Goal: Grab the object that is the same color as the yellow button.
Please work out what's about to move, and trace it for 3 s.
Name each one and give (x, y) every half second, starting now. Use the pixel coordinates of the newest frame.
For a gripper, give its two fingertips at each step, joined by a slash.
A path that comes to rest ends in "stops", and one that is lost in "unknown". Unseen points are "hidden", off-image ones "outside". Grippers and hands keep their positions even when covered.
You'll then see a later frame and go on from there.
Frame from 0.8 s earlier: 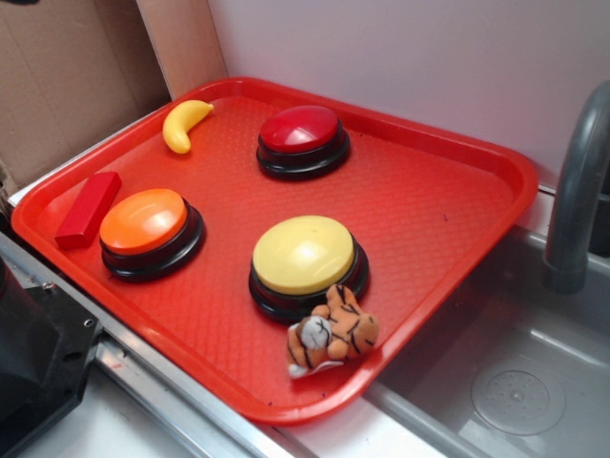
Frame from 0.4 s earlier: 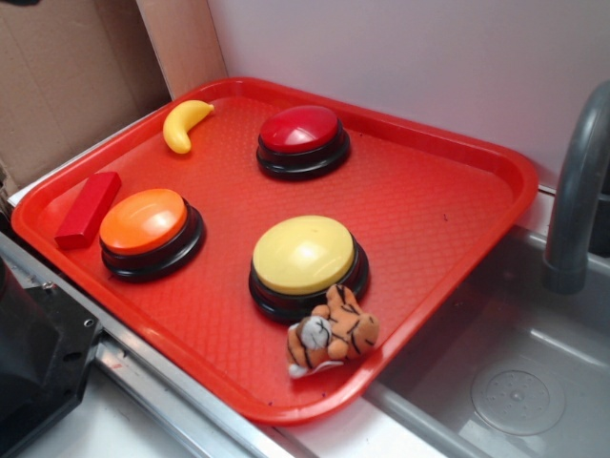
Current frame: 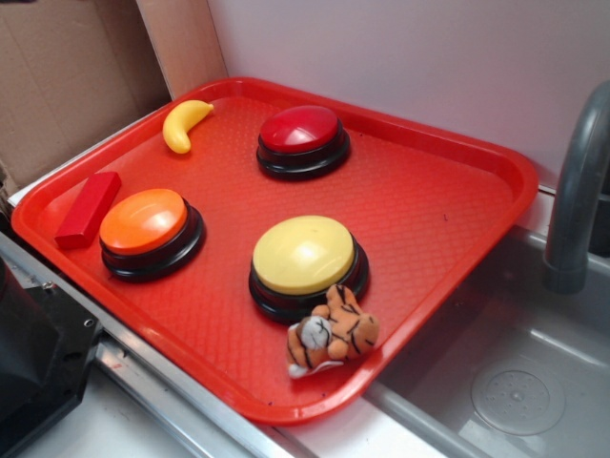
yellow toy banana: (183, 122) (183, 122) (183, 122) (183, 122) (187, 122) (182, 91) (213, 13)
robot's right gripper: (45, 7)/outside (118, 49)/(191, 32) (146, 104)/(207, 82) (156, 144)/(211, 124) (169, 149)/(215, 129) (167, 123)/(203, 110) (191, 43)/(233, 38)

